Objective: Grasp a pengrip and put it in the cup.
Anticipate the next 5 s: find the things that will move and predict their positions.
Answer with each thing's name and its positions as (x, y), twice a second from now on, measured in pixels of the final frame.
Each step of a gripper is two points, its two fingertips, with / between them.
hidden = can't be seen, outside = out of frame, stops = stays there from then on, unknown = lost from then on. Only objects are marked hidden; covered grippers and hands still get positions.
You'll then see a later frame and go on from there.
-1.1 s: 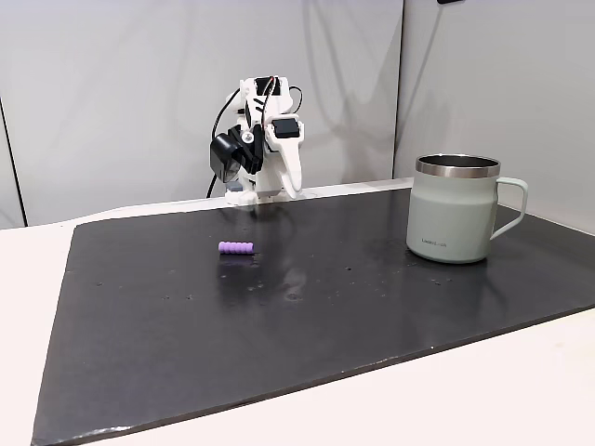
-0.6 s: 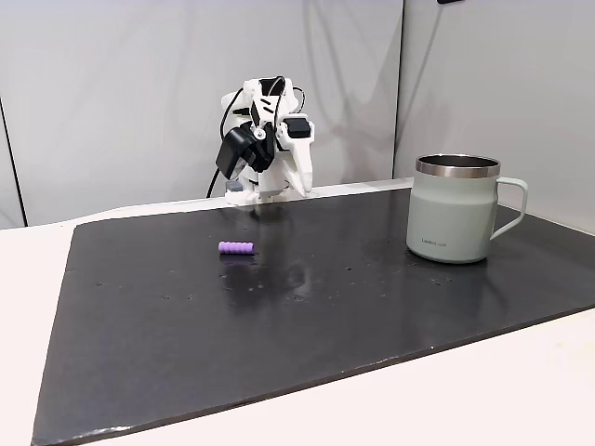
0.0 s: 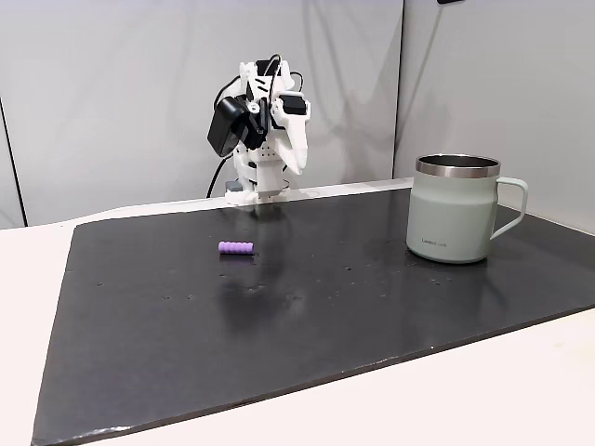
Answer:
purple pen grip: (236, 248) (236, 248) (236, 248) (236, 248) (236, 248) (236, 248) (246, 223) (271, 159) (339, 123) (419, 123) (451, 136)
white robot gripper: (303, 168)/(298, 174) (282, 175)/(280, 178) (262, 181)/(261, 183) (252, 200)/(252, 197) (238, 230)/(239, 222) (235, 252)/(237, 243) (246, 231)/(247, 224) (272, 163)/(270, 160) (343, 125)/(335, 124) (426, 124)/(410, 125) (460, 137)/(443, 137)

